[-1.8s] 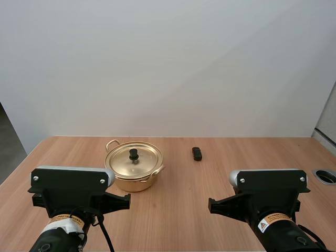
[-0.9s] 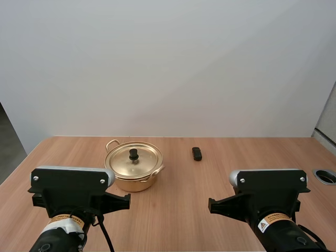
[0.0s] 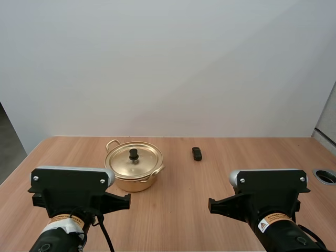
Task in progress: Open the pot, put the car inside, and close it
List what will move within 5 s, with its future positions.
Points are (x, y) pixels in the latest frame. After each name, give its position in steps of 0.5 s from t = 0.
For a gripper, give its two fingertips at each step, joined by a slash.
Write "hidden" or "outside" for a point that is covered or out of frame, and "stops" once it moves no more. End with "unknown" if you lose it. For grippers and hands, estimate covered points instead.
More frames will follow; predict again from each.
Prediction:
gold pot lid with black knob: (134, 160) (134, 160) (134, 160) (134, 160) (134, 160) (134, 160) (133, 141) (133, 109) (124, 73) (105, 45) (103, 43)
robot's left gripper: (97, 177)/(97, 177) (85, 136)/(85, 136) (67, 69)/(67, 69) (110, 91)/(121, 97) (121, 129)/(141, 137) (125, 146)/(143, 151) (128, 152)/(140, 155) (133, 130)/(141, 132) (118, 63)/(130, 65) (82, 23)/(99, 28) (85, 32)/(102, 36)
robot's right gripper: (239, 186)/(239, 186) (247, 174)/(247, 174) (286, 116)/(286, 116) (253, 155)/(253, 155) (232, 153)/(232, 153) (234, 154)/(234, 154) (235, 155)/(235, 155) (235, 156)/(235, 156) (227, 127)/(227, 127) (208, 105)/(228, 101) (197, 128)/(214, 127)

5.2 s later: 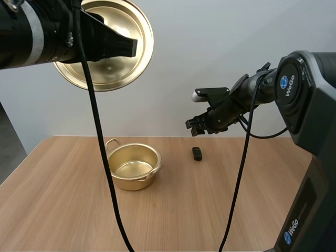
gold pot lid with black knob: (103, 44) (102, 47) (103, 48) (104, 49) (105, 50) (108, 51) (112, 52) (112, 52) (113, 53) (119, 80) (127, 113)
small black toy car: (197, 154) (197, 154) (197, 151) (197, 148) (186, 149) (157, 156) (129, 164) (136, 171) (139, 175) stops
robot's left gripper: (87, 33)/(104, 37) (88, 37)/(104, 41) (89, 40)/(106, 43) (89, 40)/(106, 43) (89, 40)/(106, 43) (96, 34)/(113, 35) (98, 42)/(114, 45) (97, 43)/(113, 46) (97, 43)/(114, 45) (95, 60)/(109, 64) (116, 104)/(126, 107)
robot's right gripper: (194, 134)/(210, 132) (191, 145)/(206, 142) (191, 152)/(205, 149) (194, 153)/(200, 151) (191, 134)/(197, 132) (147, 139)/(152, 137) (120, 161)/(124, 156) (136, 168)/(140, 164) (135, 162)/(137, 160) (172, 117)/(172, 117) (221, 88)/(221, 88)

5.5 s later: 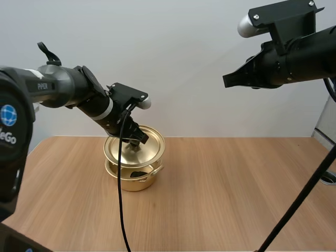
gold pot lid with black knob: (134, 146) (133, 156) (133, 161) stops
robot's left gripper: (131, 137)/(139, 141) (130, 150)/(137, 154) (129, 151)/(142, 158) (126, 117)/(147, 127) (110, 129)/(139, 130) (97, 157)/(129, 164) (80, 174)/(114, 178) (83, 189)/(106, 185) (95, 187)/(95, 187) stops
robot's right gripper: (241, 76)/(241, 76) (239, 78)/(239, 78) (239, 77)/(239, 77) (238, 76)/(238, 76) (230, 65)/(230, 65) (224, 81)/(224, 81) (213, 134)/(213, 134) (218, 145)/(218, 145) (207, 175)/(207, 175) (232, 172)/(232, 172) (238, 179)/(238, 179)

